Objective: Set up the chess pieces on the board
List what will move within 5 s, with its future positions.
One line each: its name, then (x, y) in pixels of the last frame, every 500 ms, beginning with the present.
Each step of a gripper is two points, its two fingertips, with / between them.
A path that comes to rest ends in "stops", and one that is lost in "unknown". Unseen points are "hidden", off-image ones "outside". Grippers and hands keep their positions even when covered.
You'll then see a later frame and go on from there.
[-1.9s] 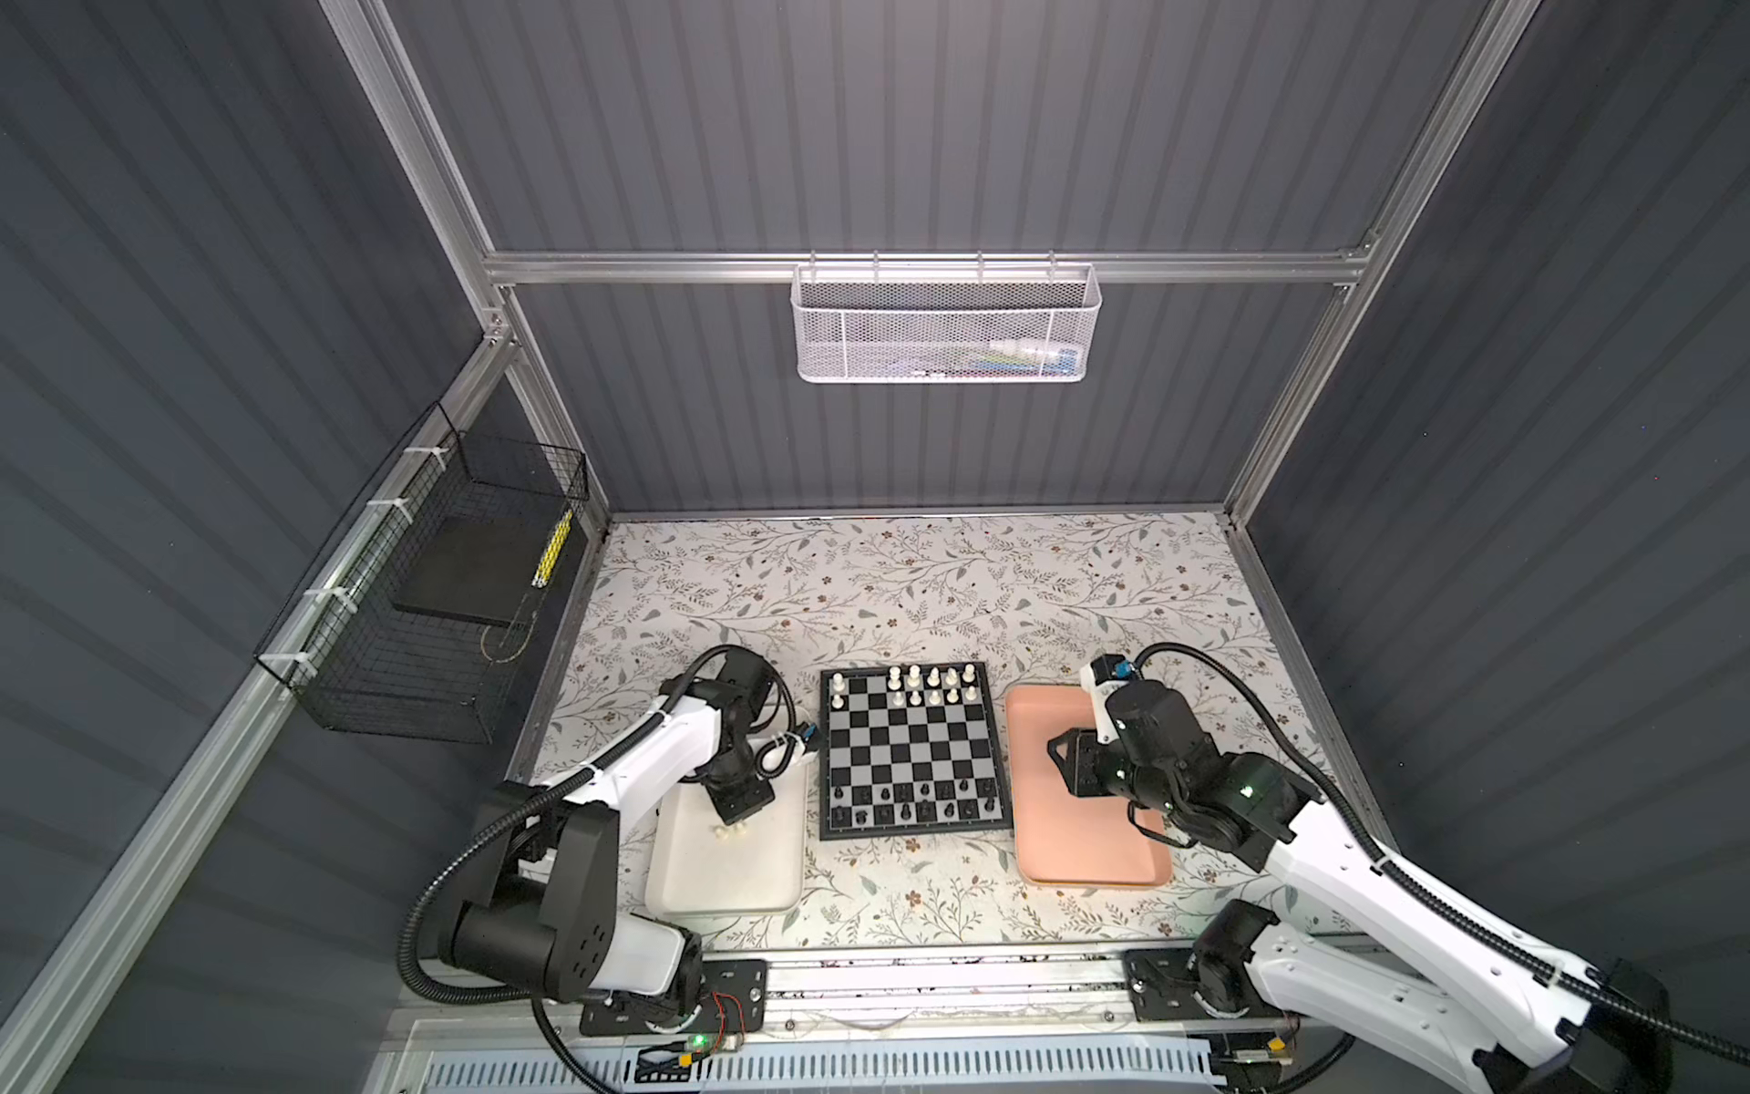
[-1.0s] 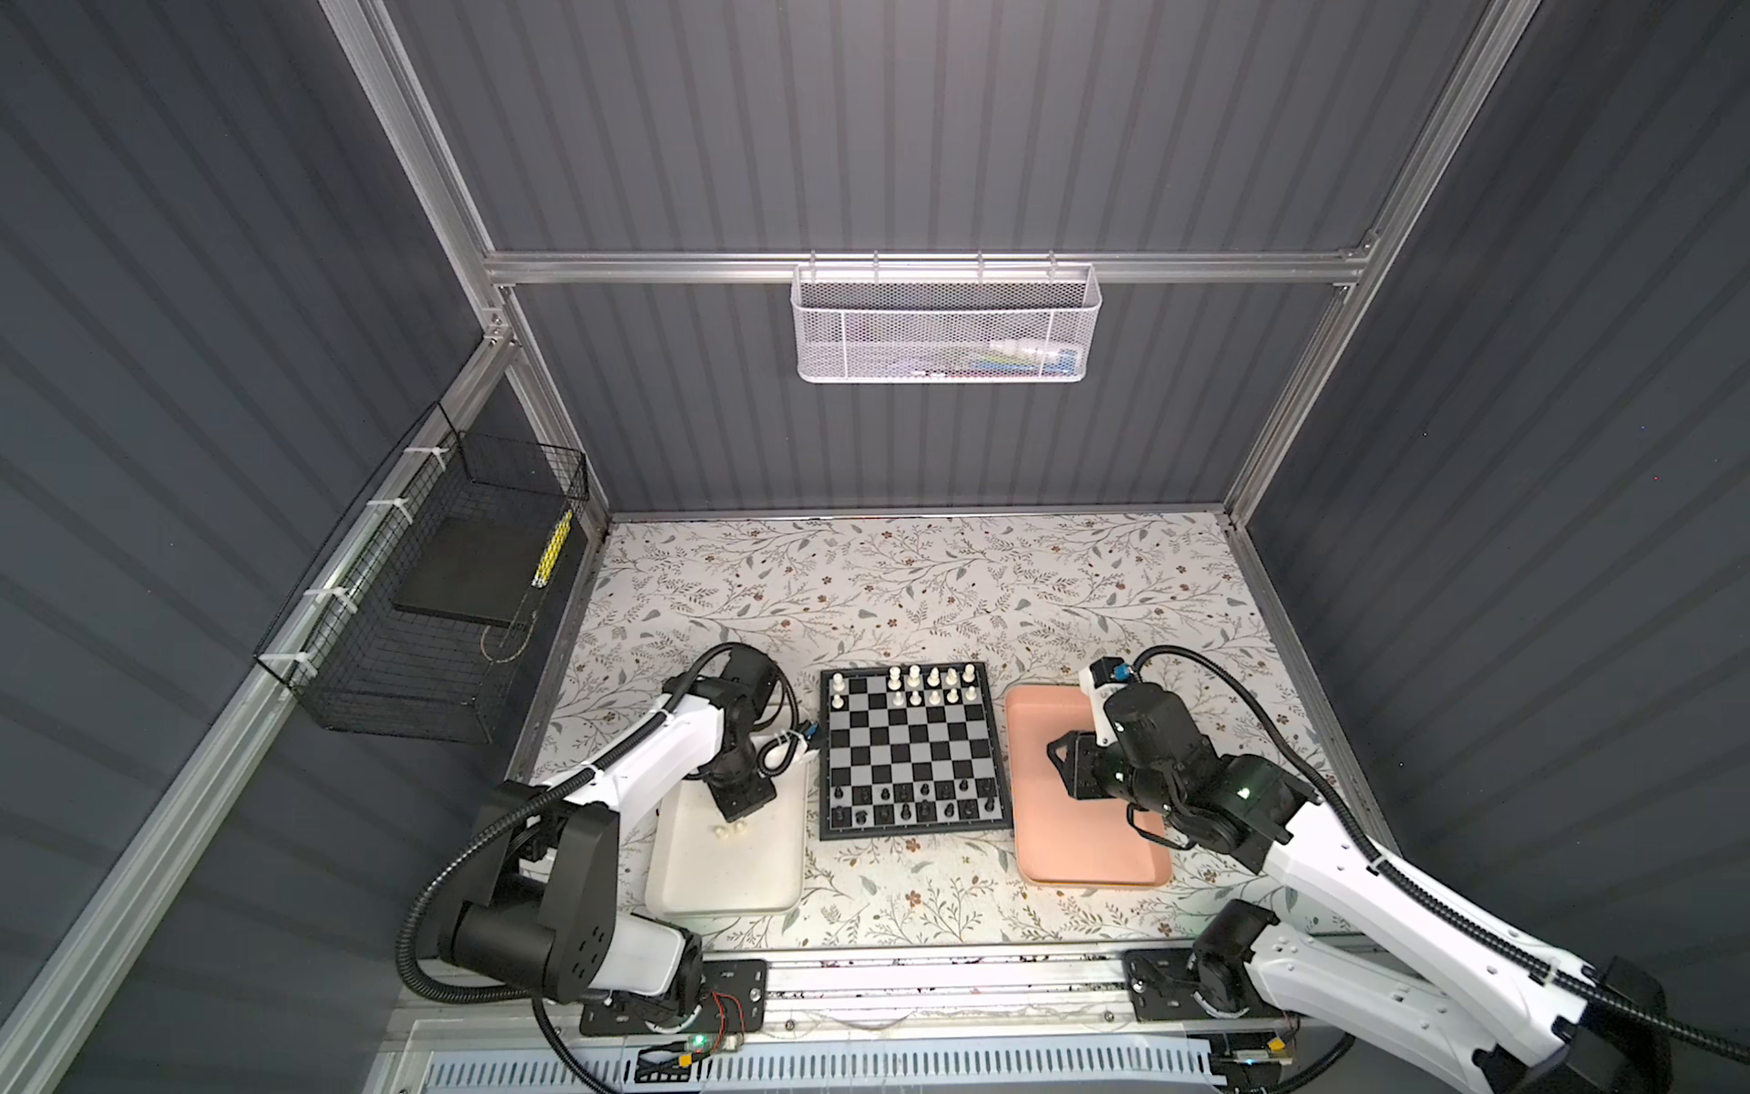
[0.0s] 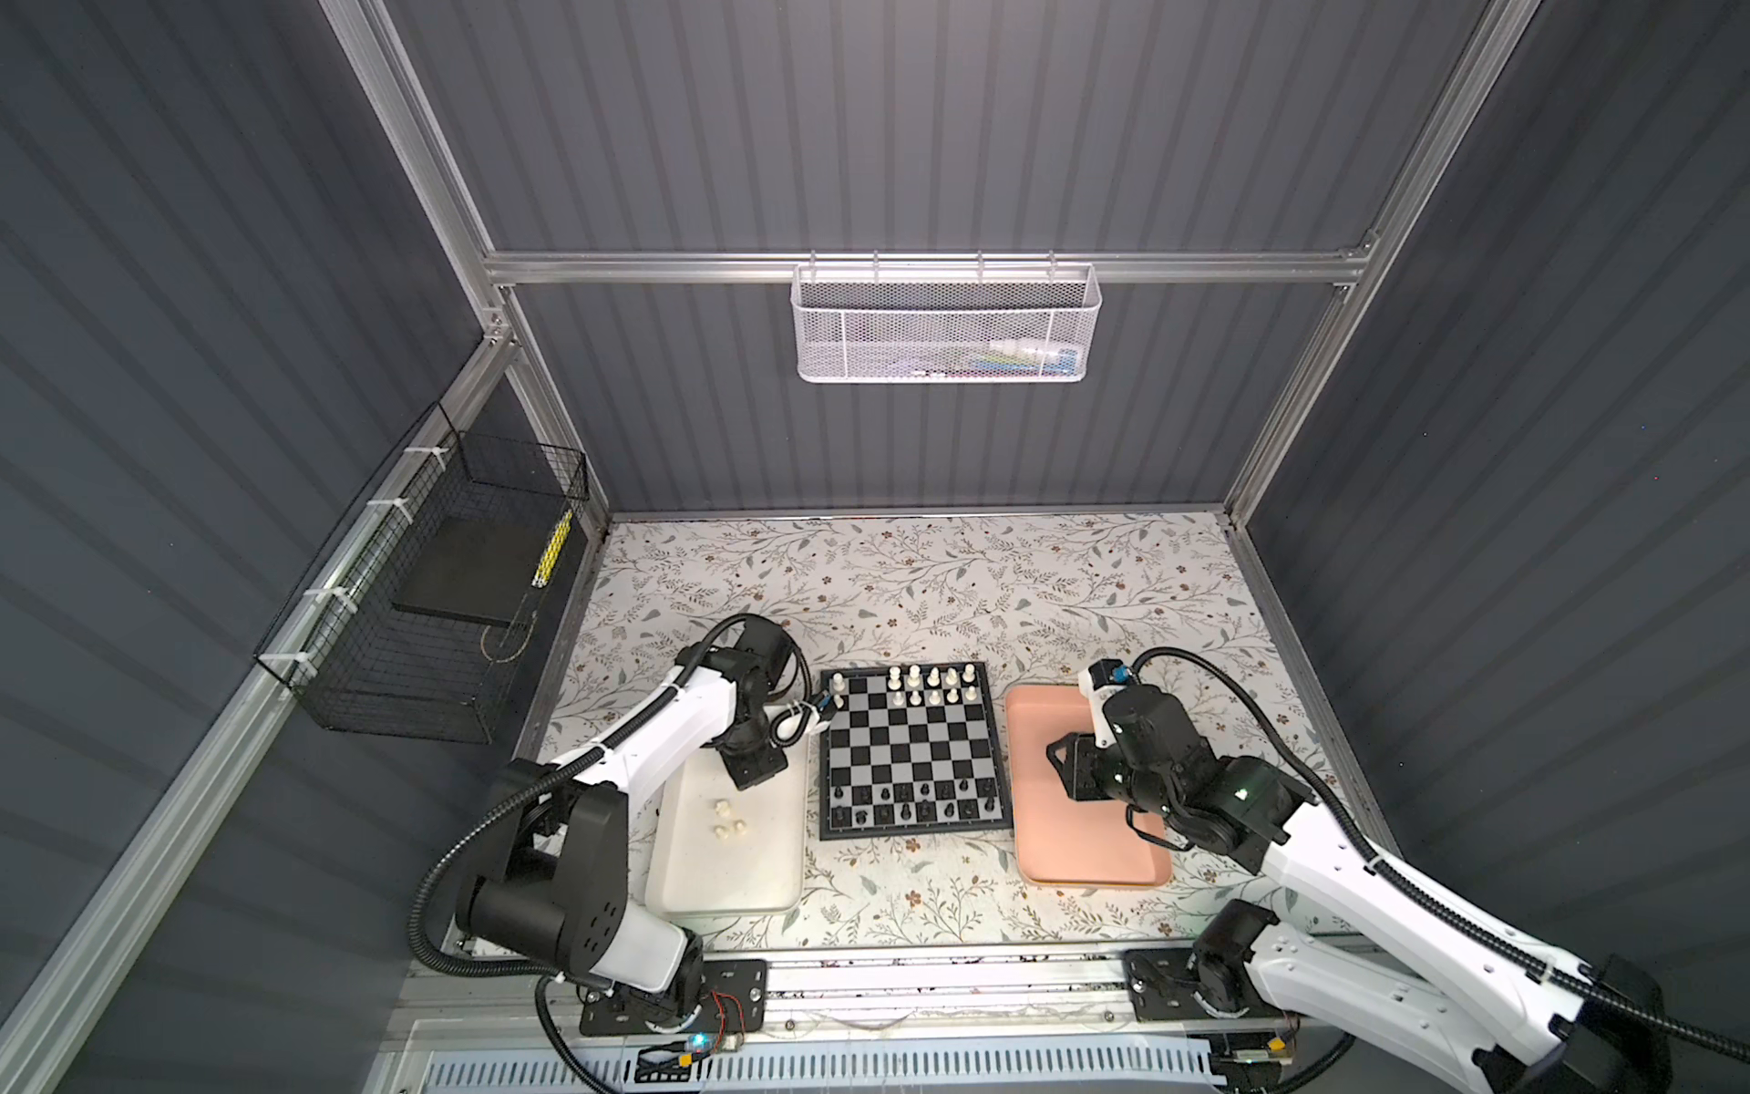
left gripper: (755, 771)/(766, 766) (760, 763)/(771, 758) (791, 731)/(802, 725) (827, 699)/(838, 695) (859, 672)/(870, 669) stops
right gripper: (1053, 766)/(1053, 752) (1053, 766)/(1053, 752) (1053, 766)/(1053, 752) (1057, 769)/(1057, 756) (1066, 776)/(1066, 763) (1074, 782)/(1074, 768) stops

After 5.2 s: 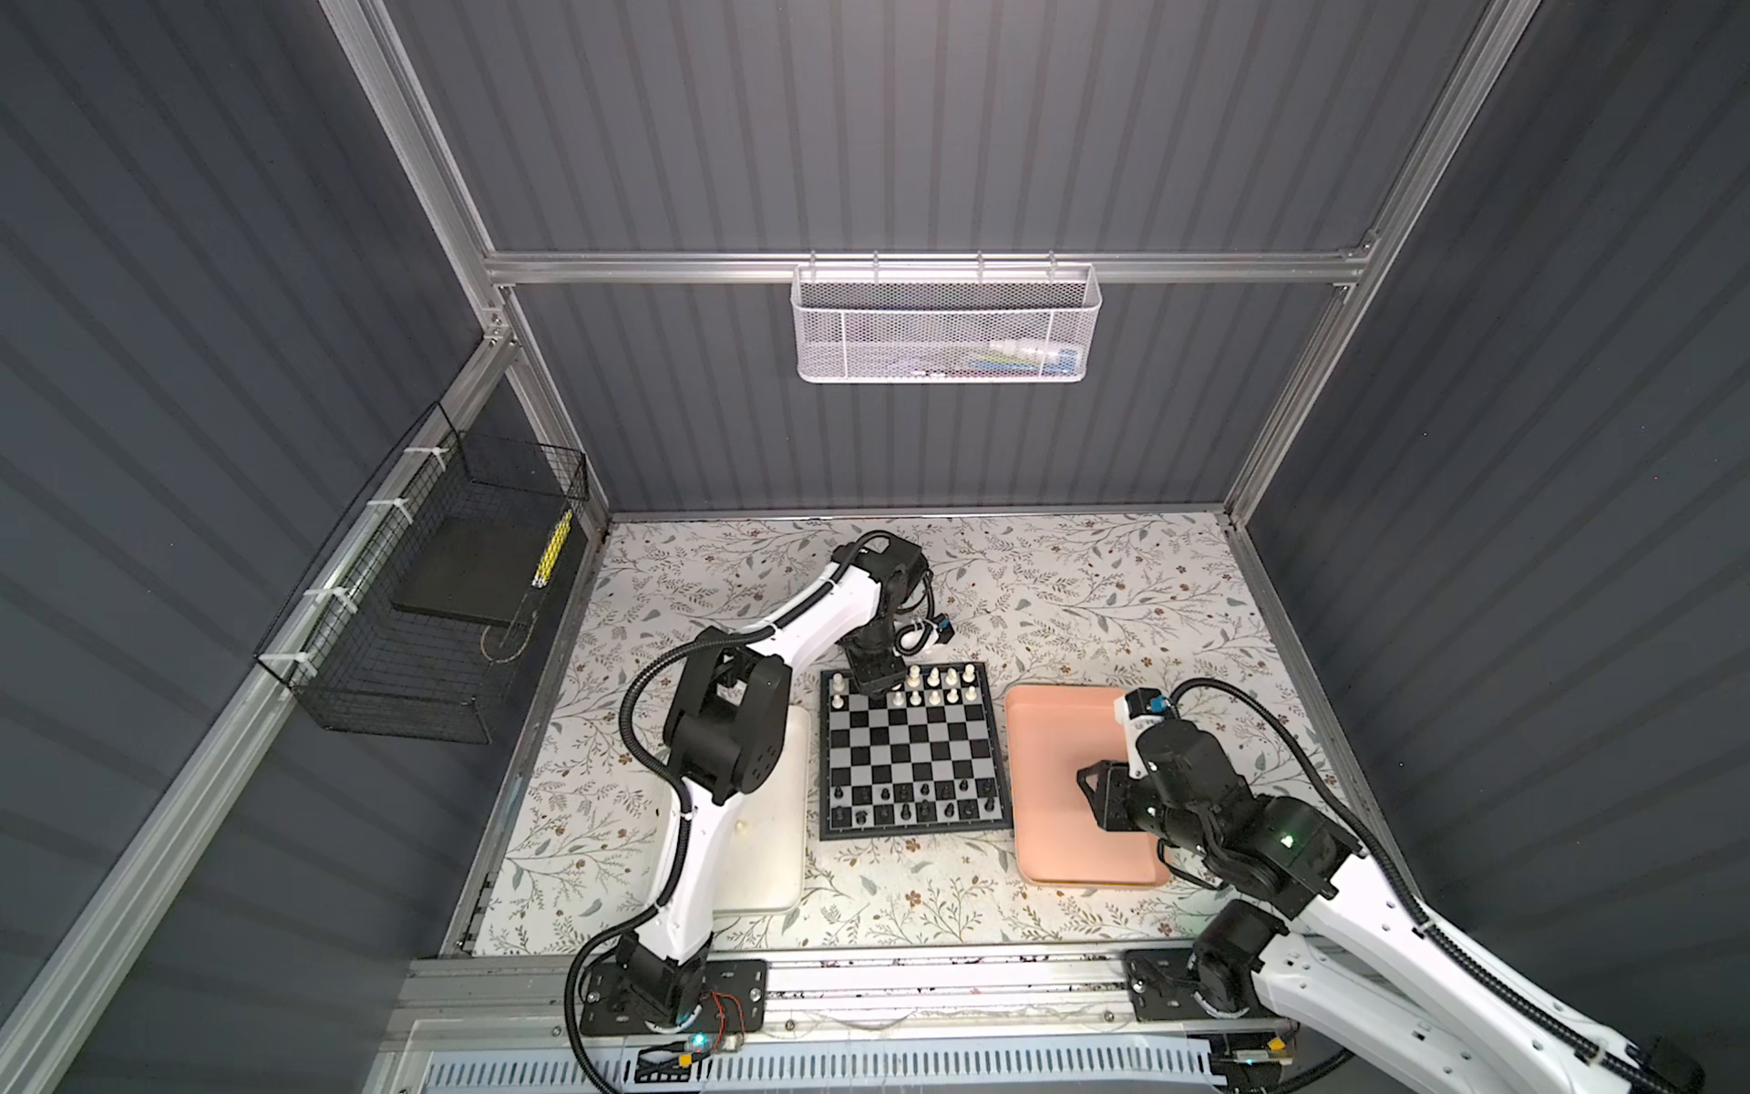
left gripper: (867, 684)/(886, 676) (856, 665)/(875, 656) (736, 755)/(752, 744) (722, 807)/(738, 796) (716, 796)/(733, 785) (716, 806)/(733, 795) stops

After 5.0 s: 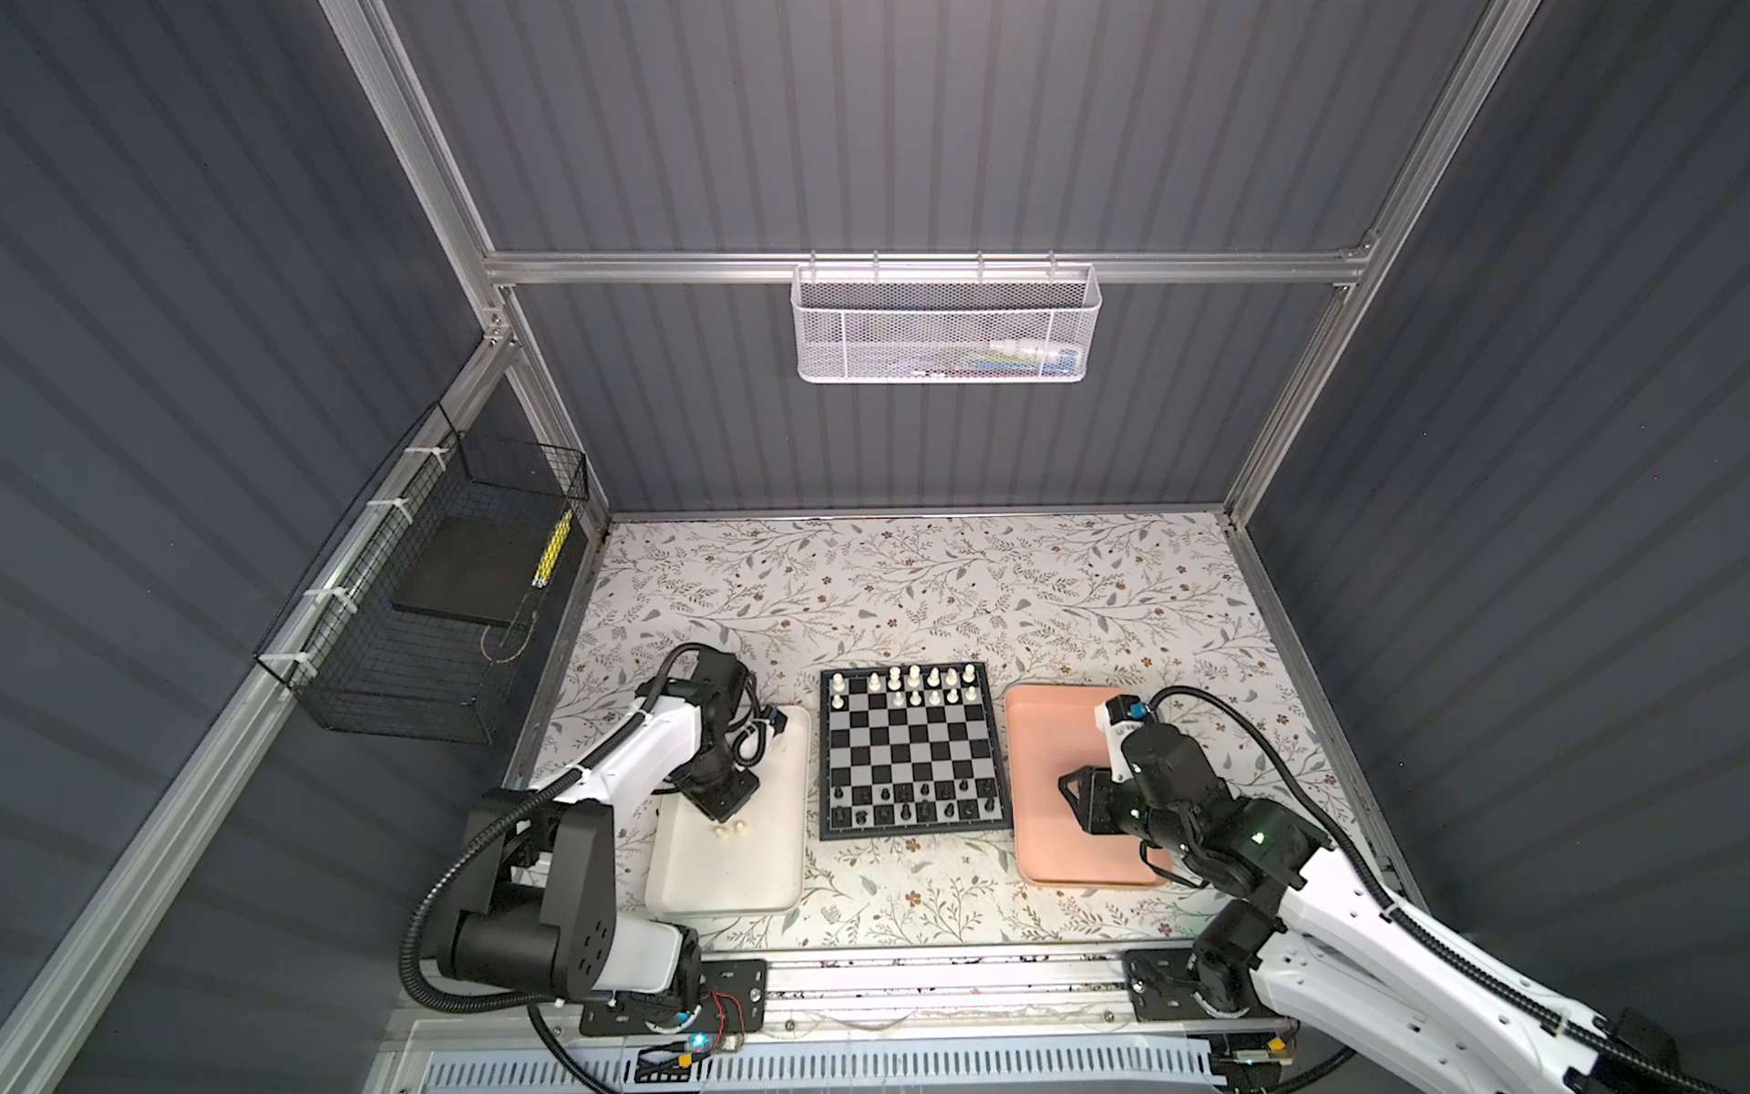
left gripper: (719, 807)/(727, 801) (719, 807)/(727, 801) (719, 799)/(727, 793) (735, 742)/(743, 736) (790, 692)/(798, 686) (837, 674)/(845, 669) (858, 673)/(866, 668) stops

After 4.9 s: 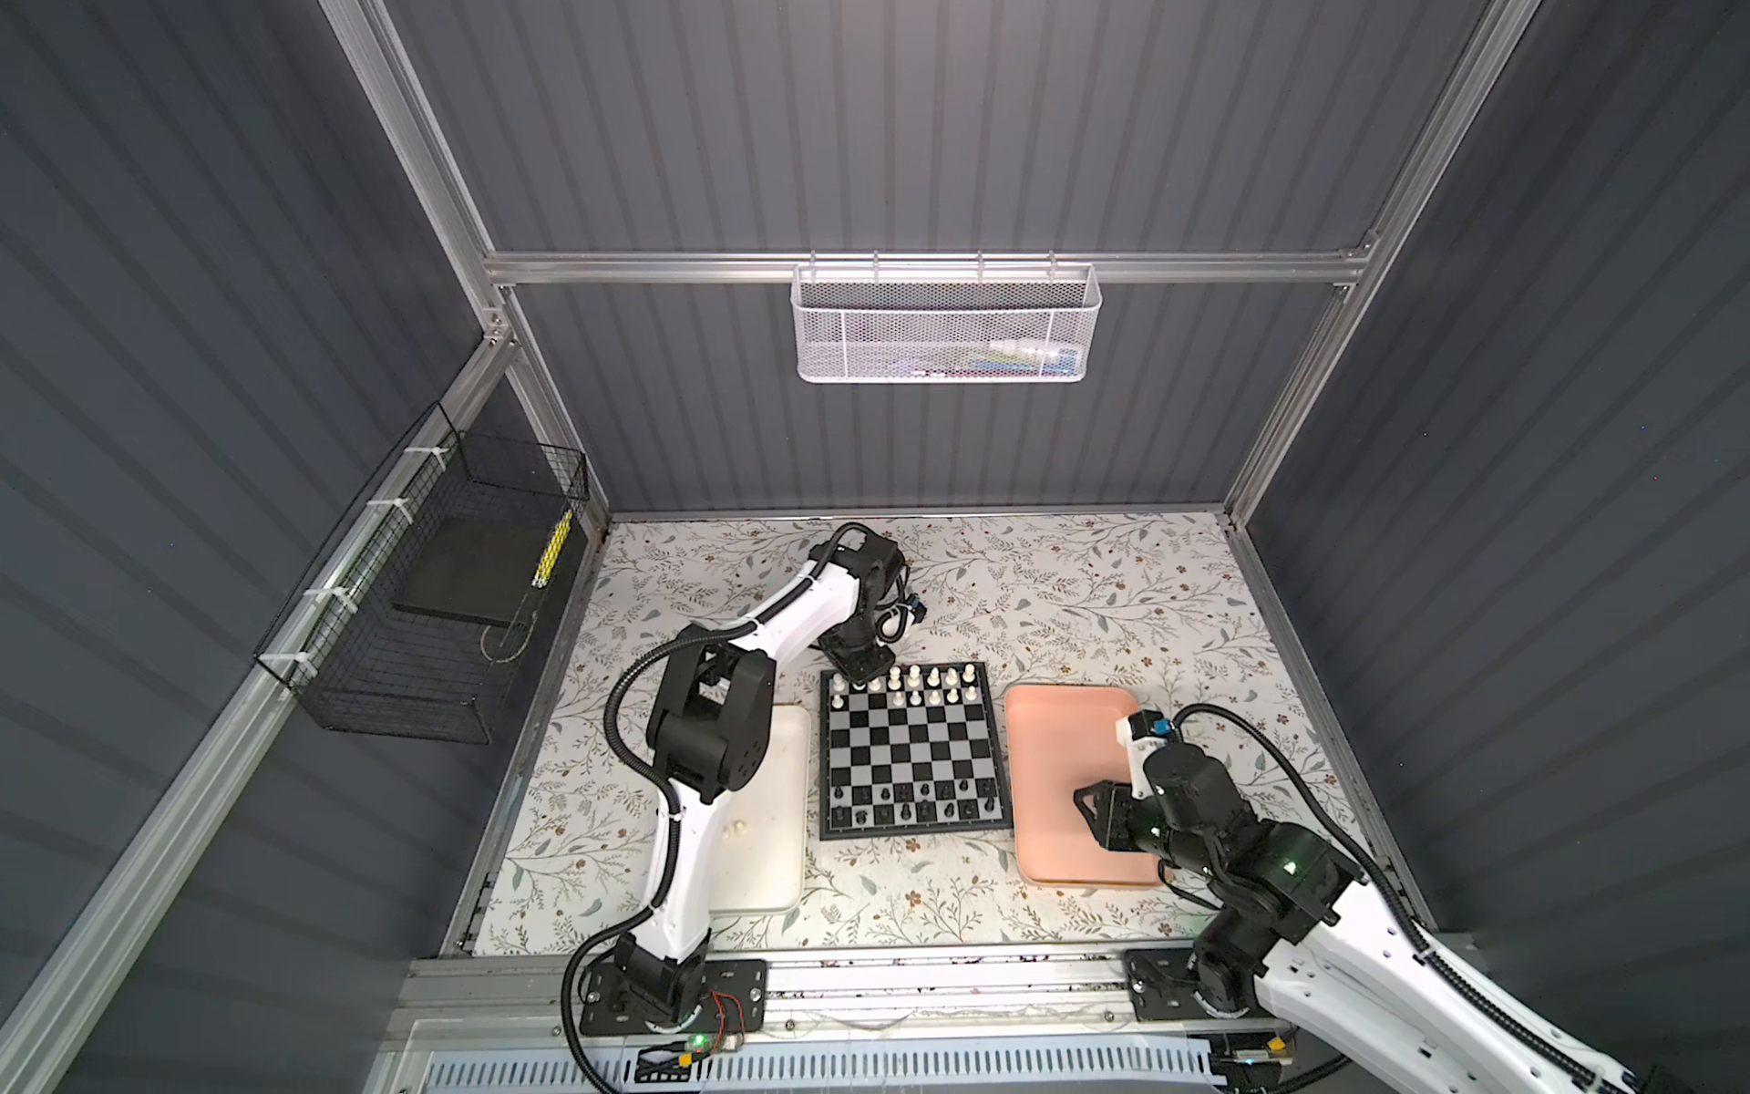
left gripper: (856, 681)/(864, 676) (856, 681)/(864, 676) (853, 684)/(870, 673) (852, 676)/(868, 665) (851, 669)/(867, 658) (825, 680)/(842, 669) (776, 764)/(792, 753) (753, 811)/(769, 802) (745, 833)/(761, 824) stops

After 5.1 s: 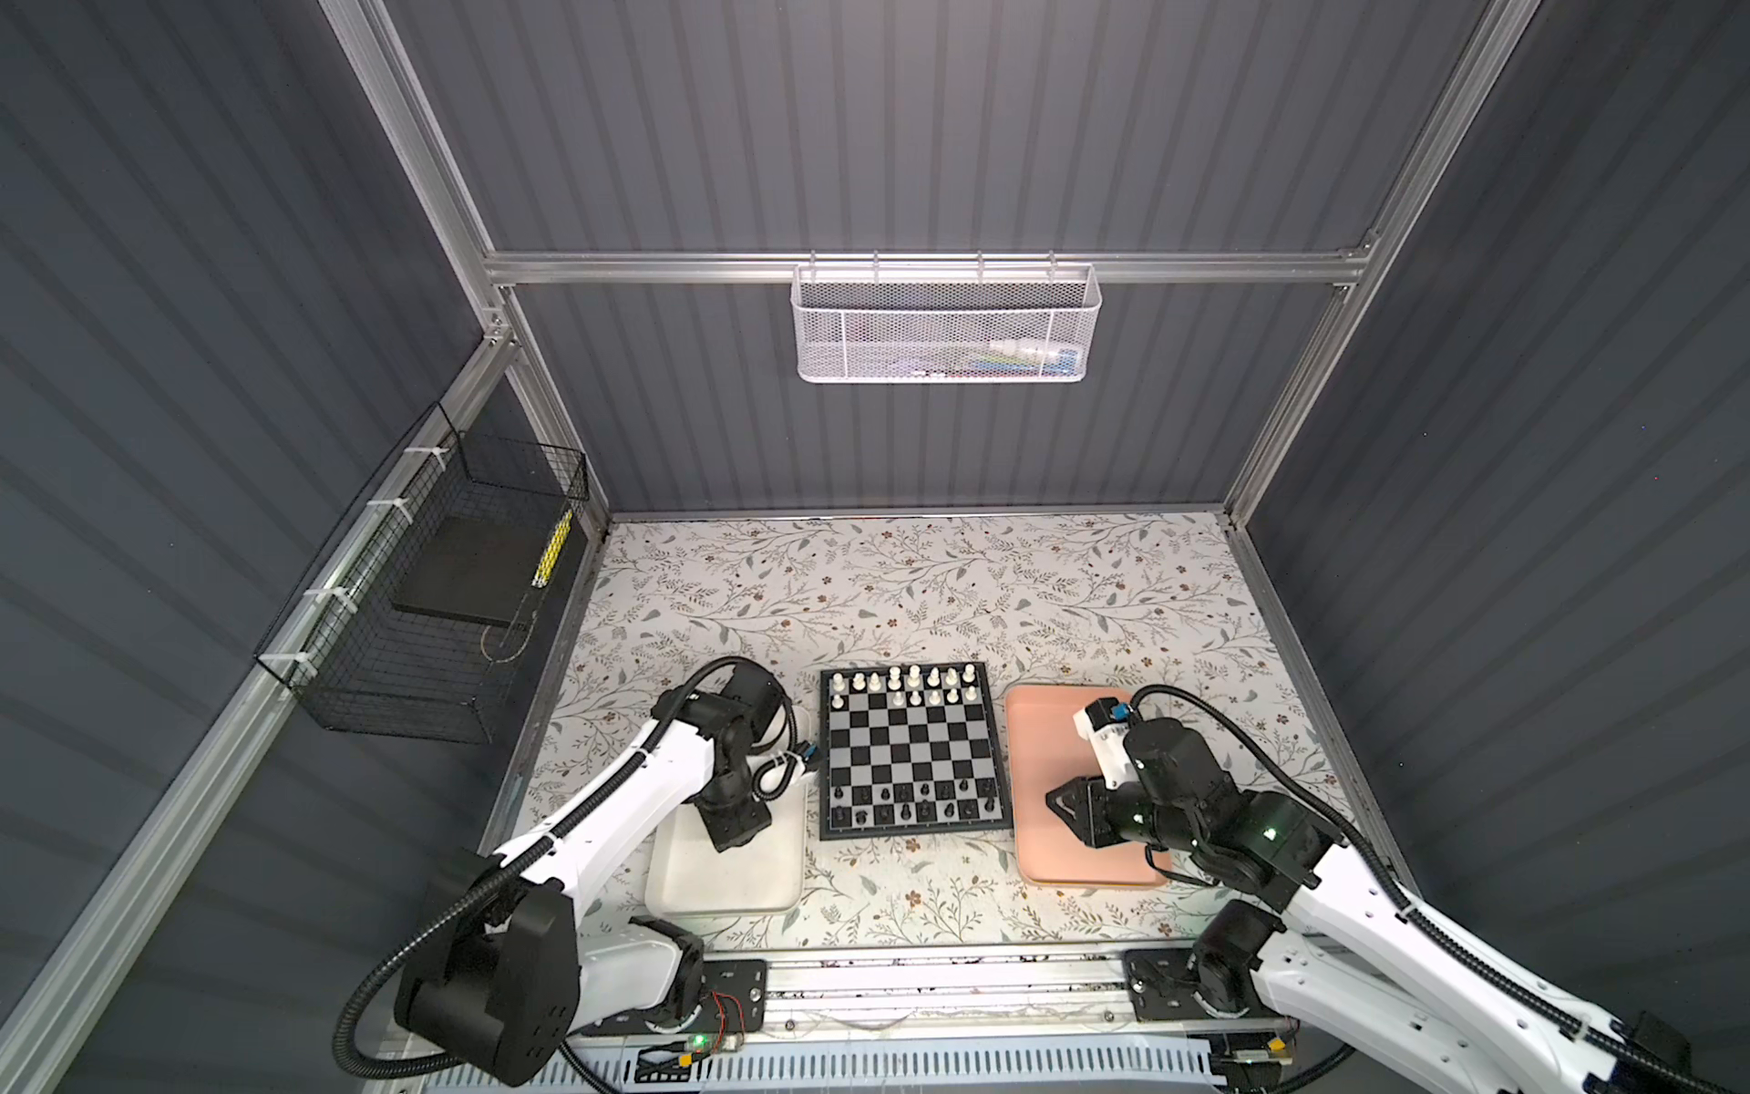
left gripper: (733, 829)/(749, 820) (730, 829)/(747, 820) (730, 829)/(747, 820) (730, 829)/(747, 820) (730, 829)/(747, 820) (730, 829)/(747, 820) (734, 829)/(745, 822) (736, 827)/(744, 822) (739, 814)/(747, 809) (749, 789)/(757, 783) (783, 750)/(791, 745)

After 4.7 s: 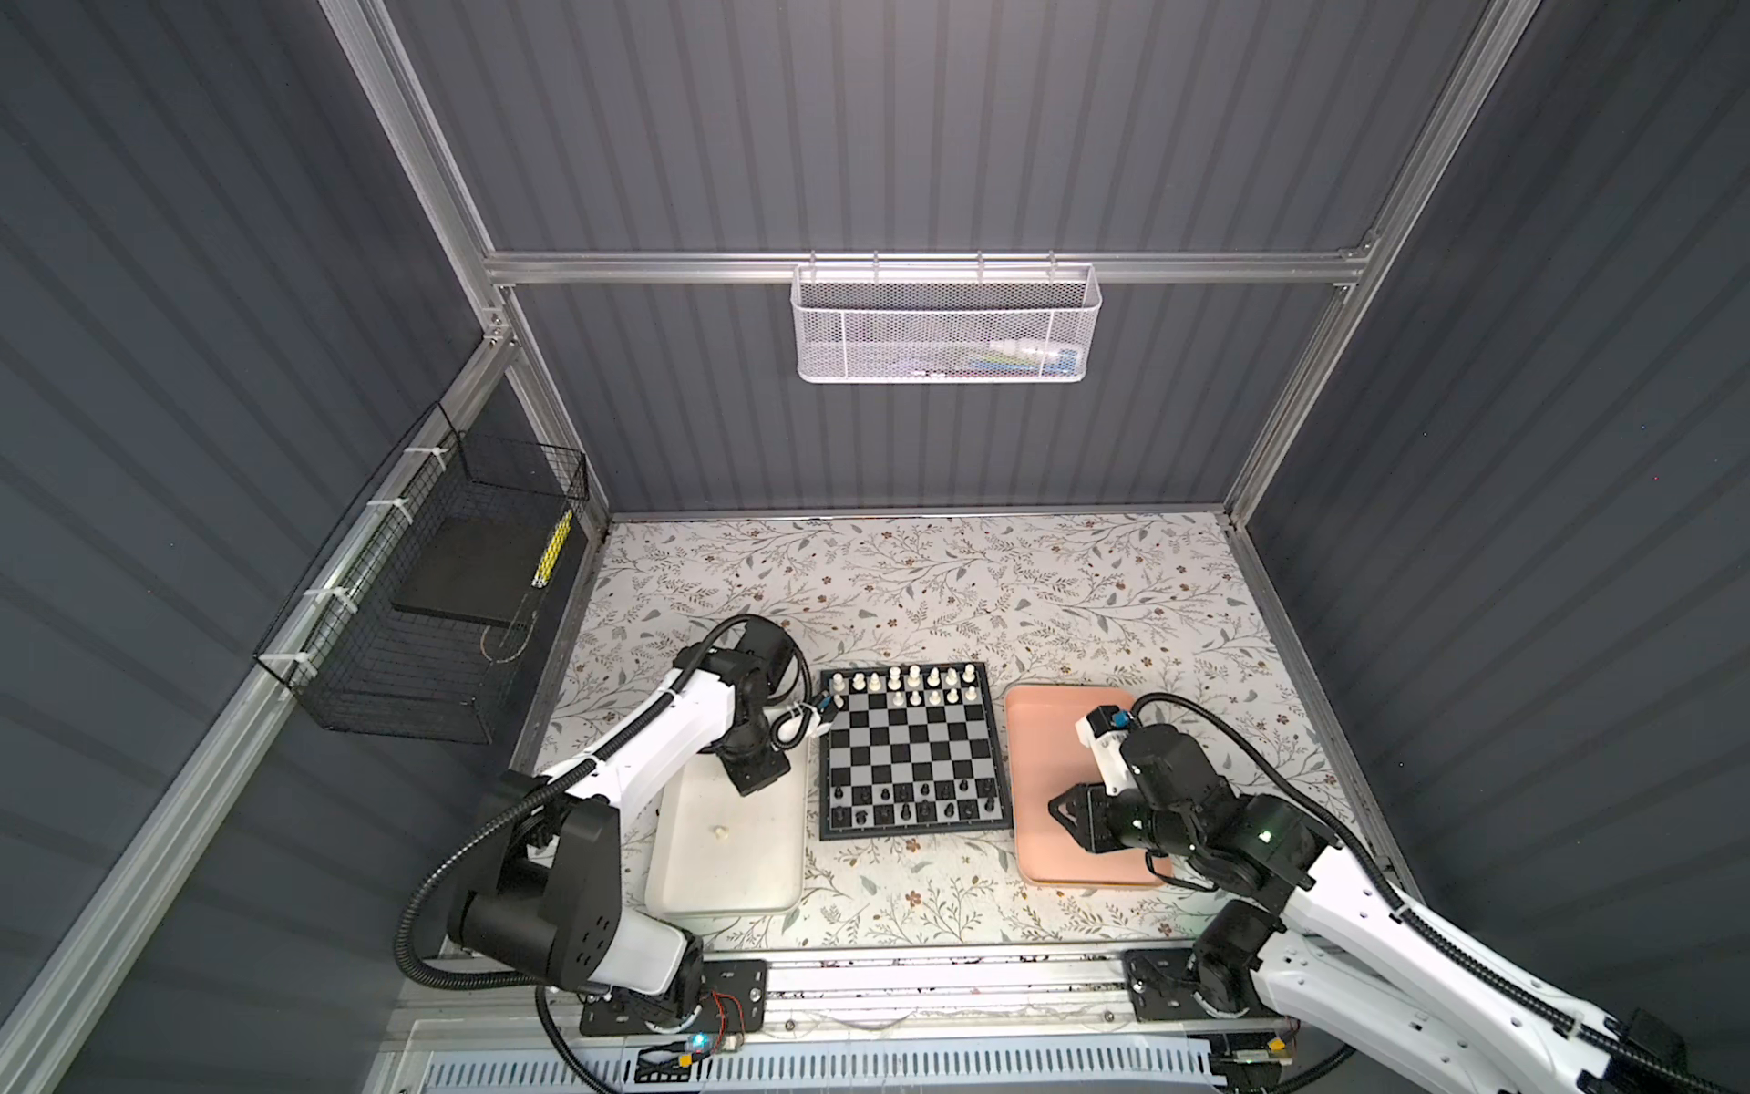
left gripper: (755, 777)/(763, 771) (801, 733)/(809, 728) (853, 700)/(861, 697) (867, 698)/(875, 695) stops

